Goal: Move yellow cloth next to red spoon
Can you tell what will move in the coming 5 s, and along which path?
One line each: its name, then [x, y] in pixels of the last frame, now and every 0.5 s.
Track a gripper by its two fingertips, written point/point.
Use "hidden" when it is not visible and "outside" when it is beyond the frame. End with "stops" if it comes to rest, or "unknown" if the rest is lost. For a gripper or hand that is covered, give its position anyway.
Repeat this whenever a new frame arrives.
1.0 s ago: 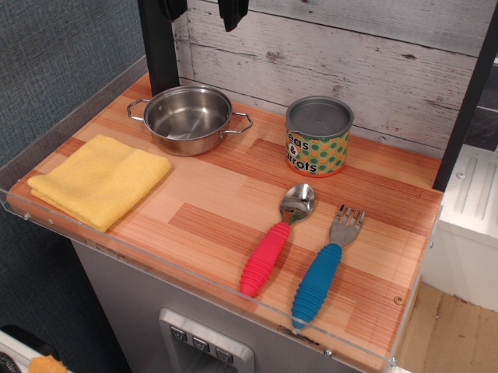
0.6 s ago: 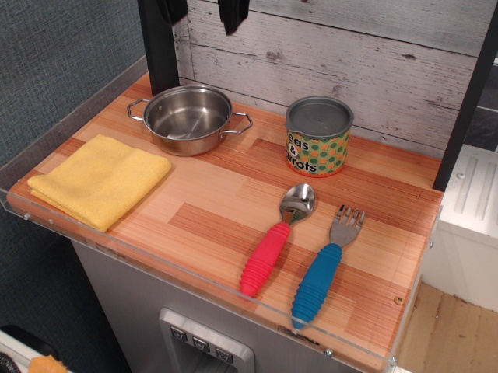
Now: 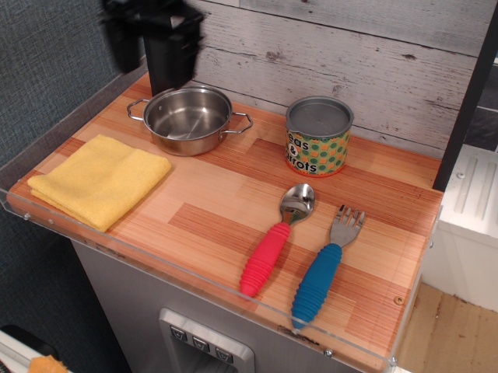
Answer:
yellow cloth: [100, 181] [100, 181] [100, 181] [100, 181] [101, 183] [115, 190] [138, 199] [165, 208] [191, 218] [193, 221] [194, 225]
black robot gripper: [127, 72]/[179, 87] [91, 116]/[130, 134] [93, 153]/[101, 156] [87, 175]/[94, 178] [86, 182]/[93, 184] [99, 189]/[107, 192] [123, 197]/[131, 201] [148, 206]/[157, 209] [174, 215]/[183, 218] [173, 214]/[185, 219] [167, 211]/[186, 218]

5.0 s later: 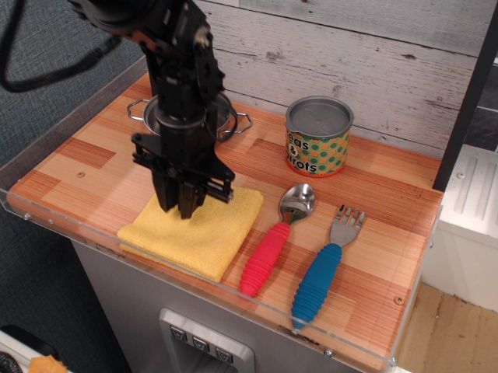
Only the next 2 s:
black robot gripper: [167, 211]/[186, 218] [143, 180]/[189, 200] [148, 148]/[200, 170] [195, 141]/[249, 165] [247, 141]/[303, 171]

